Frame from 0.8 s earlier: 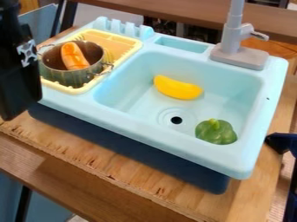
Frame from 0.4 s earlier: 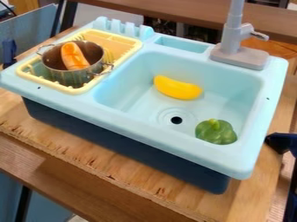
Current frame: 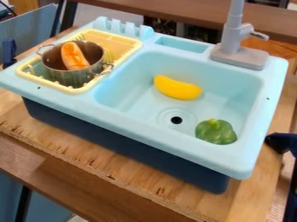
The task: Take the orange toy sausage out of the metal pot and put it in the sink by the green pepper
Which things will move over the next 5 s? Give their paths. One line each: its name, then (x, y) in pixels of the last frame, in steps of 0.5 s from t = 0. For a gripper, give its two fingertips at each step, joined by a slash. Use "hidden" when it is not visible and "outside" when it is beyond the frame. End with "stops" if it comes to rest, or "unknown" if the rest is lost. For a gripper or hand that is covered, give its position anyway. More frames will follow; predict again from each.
orange toy sausage: (76, 59) (76, 59) (76, 59) (76, 59) (76, 59) (76, 59) (76, 59) (76, 59) (76, 59) (74, 55) (73, 50)
black robot gripper: outside outside outside outside outside (65, 48)/(103, 47) (55, 53)/(94, 50) (46, 56)/(85, 52) (48, 64)/(87, 62) (50, 58)/(86, 56) (53, 51)/(85, 49)

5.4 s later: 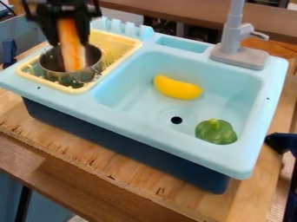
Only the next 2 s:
orange toy sausage: (72, 46) (122, 46) (160, 54) (179, 77) (198, 99)
black robot gripper: (55, 46)/(85, 44) (105, 44)/(135, 42) (143, 53)/(172, 51) (163, 77)/(192, 76) (183, 102)/(211, 101)

